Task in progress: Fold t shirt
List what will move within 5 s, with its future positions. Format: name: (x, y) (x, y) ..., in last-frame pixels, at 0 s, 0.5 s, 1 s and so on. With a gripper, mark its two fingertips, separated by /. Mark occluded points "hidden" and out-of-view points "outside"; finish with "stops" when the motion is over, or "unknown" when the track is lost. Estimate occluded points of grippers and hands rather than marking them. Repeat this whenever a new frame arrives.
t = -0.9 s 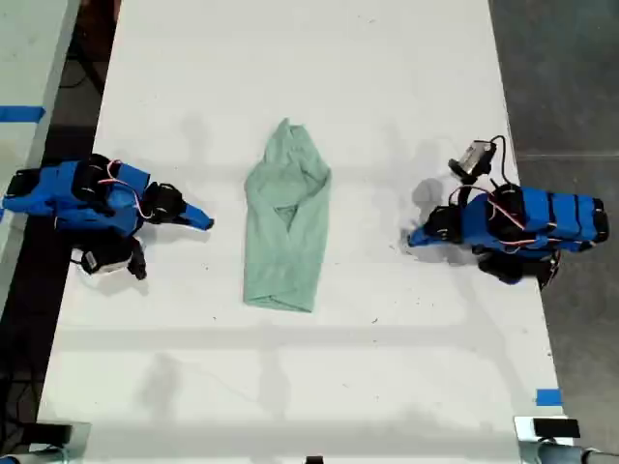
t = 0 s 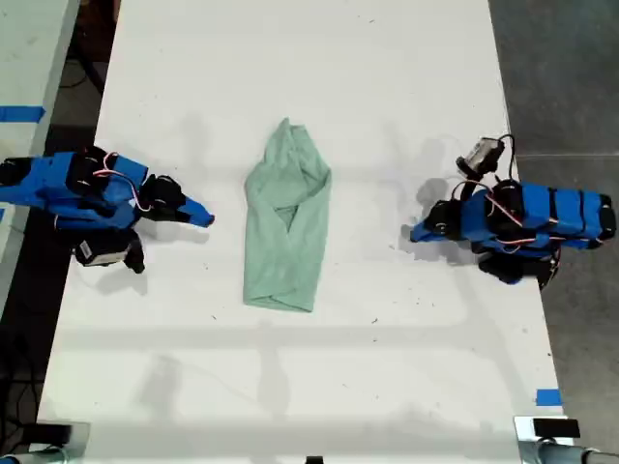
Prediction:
light green t-shirt: (286, 220) (286, 220) (286, 220) (287, 219) (285, 215) (282, 207) (282, 190) (281, 173) (280, 166) stops
left gripper: (214, 218)/(210, 224) (249, 275)/(245, 283) (259, 287)/(255, 295) (266, 291)/(261, 296) (269, 276)/(264, 281) (271, 253)/(265, 258) (269, 199)/(258, 205) (268, 144)/(251, 152) (236, 140)/(223, 148) (196, 169)/(190, 177) (200, 199)/(195, 207)
right gripper: (410, 235)/(412, 241) (345, 279)/(351, 285) (299, 302)/(305, 305) (296, 296)/(301, 302) (295, 273)/(300, 278) (293, 244)/(300, 250) (285, 193)/(305, 204) (278, 141)/(309, 158) (320, 153)/(342, 166) (383, 200)/(385, 207) (393, 223)/(396, 229)

